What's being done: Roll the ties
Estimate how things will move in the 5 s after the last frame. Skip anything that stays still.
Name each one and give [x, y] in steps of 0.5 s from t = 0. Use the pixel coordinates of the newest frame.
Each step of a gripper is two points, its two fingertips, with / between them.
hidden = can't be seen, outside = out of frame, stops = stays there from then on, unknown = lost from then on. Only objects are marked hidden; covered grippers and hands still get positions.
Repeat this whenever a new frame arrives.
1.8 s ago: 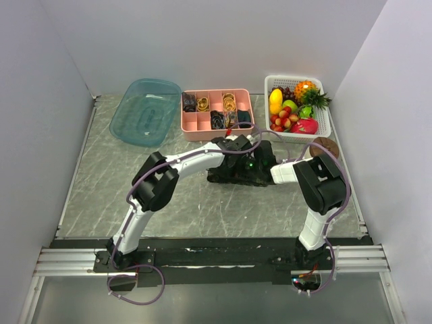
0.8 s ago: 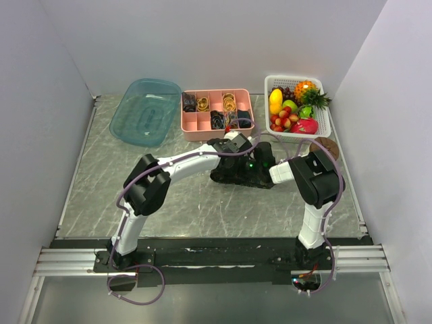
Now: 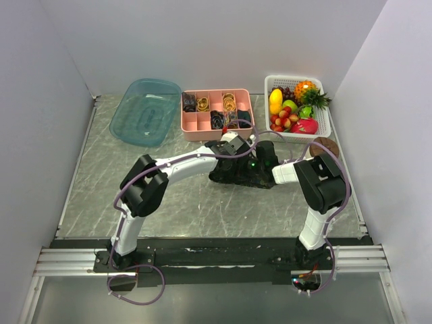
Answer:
robot's left gripper: [211, 168]/[224, 171] [213, 167]/[227, 170] [223, 169]/[237, 172] [233, 172]/[247, 175] [236, 173]/[252, 177] [232, 159]/[249, 162] [227, 183]/[227, 183] [228, 191]/[228, 191] [231, 185]/[231, 185] [232, 184]/[232, 184] [228, 185]/[228, 185]
robot's right gripper: [226, 173]/[226, 173] [225, 172]/[225, 172] [234, 172]/[234, 172] [243, 168]/[243, 168] [247, 167]/[247, 167] [243, 158]/[243, 158] [236, 155]/[236, 155] [228, 159]/[228, 159] [228, 164]/[228, 164] [229, 166]/[229, 166] [237, 149]/[237, 149]

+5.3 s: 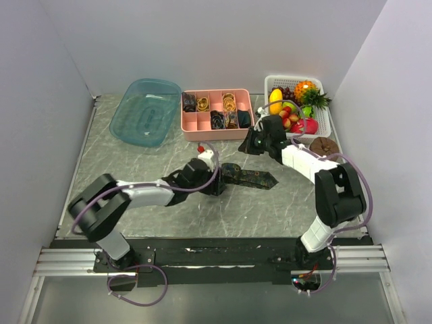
robot's left gripper: [215, 184]/[226, 187] [209, 169]/[222, 166] [217, 174]/[228, 169] [222, 171]/[230, 167] [228, 172]/[234, 170] [226, 172]/[236, 167] [222, 173]/[231, 168] [224, 173]/[232, 169] stops
robot's right gripper: [239, 149]/[239, 149] [235, 157]/[235, 157] [237, 163]/[237, 163] [237, 168]/[237, 168] [238, 168]/[238, 168] [242, 161]/[242, 161] [243, 173]/[243, 173] [241, 175]/[241, 175] [240, 174]/[240, 174] [242, 175]/[242, 175] [241, 166]/[241, 166]

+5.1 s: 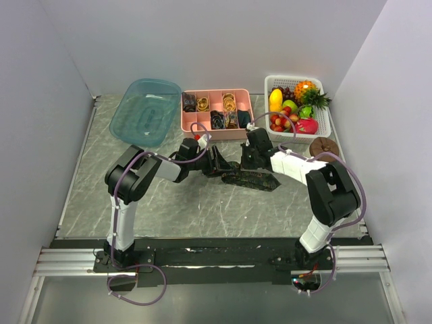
dark patterned tie: [249, 178] [248, 178] [247, 178] [248, 178] [242, 175] [238, 174] [238, 175] [235, 175] [229, 175] stops
robot's left gripper: [226, 173]/[233, 169] [226, 173]/[233, 169] [227, 173]/[231, 171] [228, 171]/[232, 170] [221, 167]/[227, 166] [218, 165]/[224, 165] [217, 165]/[224, 167] [218, 165]/[224, 167] [208, 166]/[214, 168] [204, 167]/[218, 173] [206, 166]/[221, 171]
robot's right gripper: [241, 166]/[241, 166] [237, 170]/[237, 170] [235, 171]/[235, 171] [237, 166]/[237, 166] [234, 174]/[234, 174] [225, 173]/[225, 173] [231, 169]/[231, 169] [237, 175]/[237, 175] stops

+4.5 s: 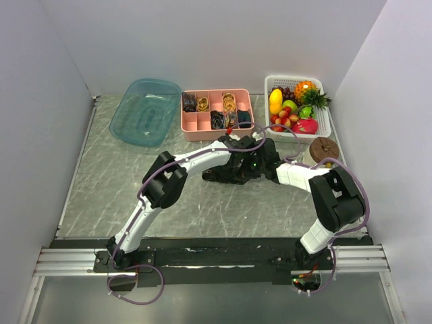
robot's left gripper: [204, 167]/[218, 173] [206, 166]/[221, 171] [210, 161]/[226, 166] [209, 162]/[227, 165] [177, 160]/[196, 156] [186, 166]/[199, 159] [188, 167]/[200, 161] [190, 166]/[201, 160] [191, 166]/[202, 160] [195, 165]/[204, 161] [200, 164]/[203, 163]
robot's right gripper: [237, 174]/[237, 174] [237, 173]/[237, 173] [239, 176]/[239, 176] [237, 173]/[237, 173] [216, 158]/[216, 158] [210, 163]/[210, 163] [209, 163]/[209, 163] [206, 161]/[206, 161] [206, 166]/[206, 166] stops

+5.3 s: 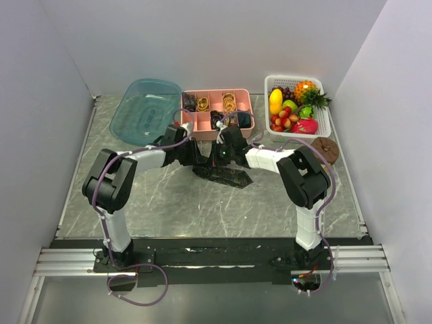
dark patterned tie: [221, 175] [221, 178] [221, 181] [224, 184] [226, 187] stops
robot's left gripper: [200, 163]/[205, 162] [199, 164]/[204, 165] [203, 167]/[208, 169] [209, 171]/[214, 173] [210, 174]/[223, 181] [212, 175]/[225, 181] [221, 175]/[236, 181] [228, 181]/[243, 186] [227, 174]/[243, 178] [221, 175]/[221, 175] [219, 204]/[219, 204]
robot's right gripper: [206, 165]/[206, 165] [208, 170]/[208, 170] [221, 167]/[221, 167] [234, 174]/[234, 174] [234, 172]/[234, 172] [234, 172]/[234, 172] [235, 169]/[235, 169] [236, 167]/[236, 167] [237, 167]/[237, 167] [225, 163]/[225, 163] [221, 170]/[221, 170]

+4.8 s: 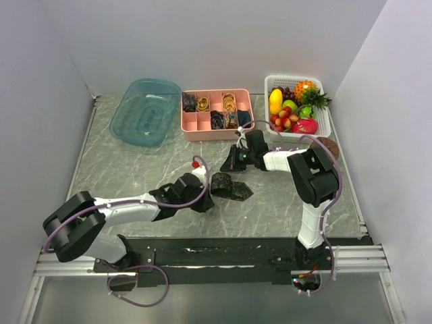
dark patterned tie: [229, 188] [229, 188] [229, 188] [229, 188] [229, 188] [229, 188] [230, 188] [231, 188] [230, 188] [227, 185] [223, 182]
robot's left gripper: [214, 204]/[214, 204] [223, 205]/[223, 205] [225, 198]/[225, 198] [208, 198]/[223, 204] [201, 182]/[215, 179] [208, 190]/[219, 184] [213, 186]/[221, 182] [216, 184]/[223, 181] [220, 180]/[222, 180] [210, 166]/[214, 167] [212, 170]/[216, 172]
robot's right gripper: [221, 169]/[221, 169] [221, 172]/[221, 172] [218, 178]/[218, 178] [230, 162]/[230, 162] [225, 169]/[225, 169] [229, 176]/[229, 176] [231, 171]/[231, 171] [228, 182]/[228, 182] [228, 181]/[228, 181] [219, 174]/[219, 174] [231, 174]/[231, 174]

